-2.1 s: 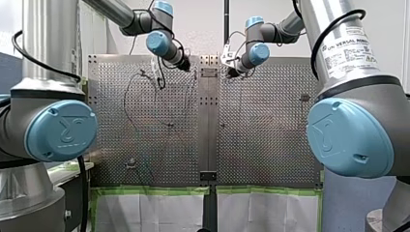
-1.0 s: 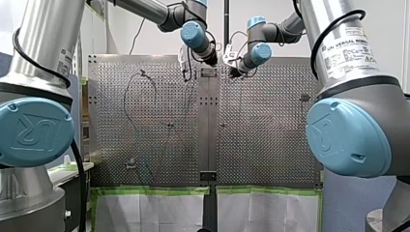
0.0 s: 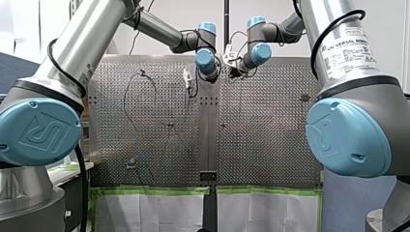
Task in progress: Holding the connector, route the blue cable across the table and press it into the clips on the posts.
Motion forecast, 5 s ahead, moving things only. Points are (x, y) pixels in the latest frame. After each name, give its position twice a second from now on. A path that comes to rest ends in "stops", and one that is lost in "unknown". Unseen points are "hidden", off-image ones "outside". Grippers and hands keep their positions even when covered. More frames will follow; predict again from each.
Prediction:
thin blue cable: (168, 117) (168, 117) (168, 117) (168, 117) (169, 117) (171, 118) (173, 119) (175, 120) stops
robot's left gripper: (213, 76) (210, 78) (208, 77) (209, 79) (209, 88) (212, 107) (215, 124) (216, 125) (215, 125) (212, 126) (210, 125)
robot's right gripper: (231, 73) (231, 73) (231, 73) (231, 75) (233, 89) (238, 101) (245, 113) (249, 125) (250, 130) (252, 124) (257, 120)

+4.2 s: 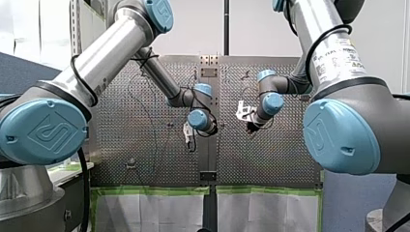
robot's left gripper: (215, 128) (211, 124) (211, 126) (211, 128) (217, 123) (233, 122) (241, 125) (240, 132) (240, 126) (242, 128) (243, 137)
robot's right gripper: (250, 128) (254, 122) (257, 120) (256, 118) (257, 123) (260, 122) (263, 122) stops

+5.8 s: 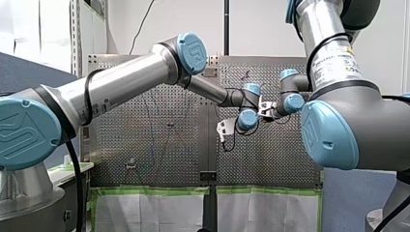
robot's left gripper: (242, 126) (241, 113) (244, 87) (242, 67) (241, 78) (233, 81) (234, 82) (234, 85) (237, 85) (238, 74) (230, 61)
robot's right gripper: (264, 117) (264, 98) (266, 81) (269, 64) (271, 66) (270, 72) (271, 68) (271, 68) (270, 68) (269, 69) (265, 69)

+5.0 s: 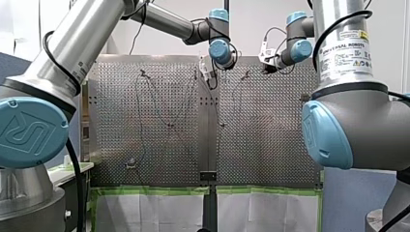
robot's left gripper: (230, 61) (224, 56) (226, 65) (225, 75) (221, 88) (207, 107) (197, 112) (193, 118) (186, 125) (180, 131) (180, 131)

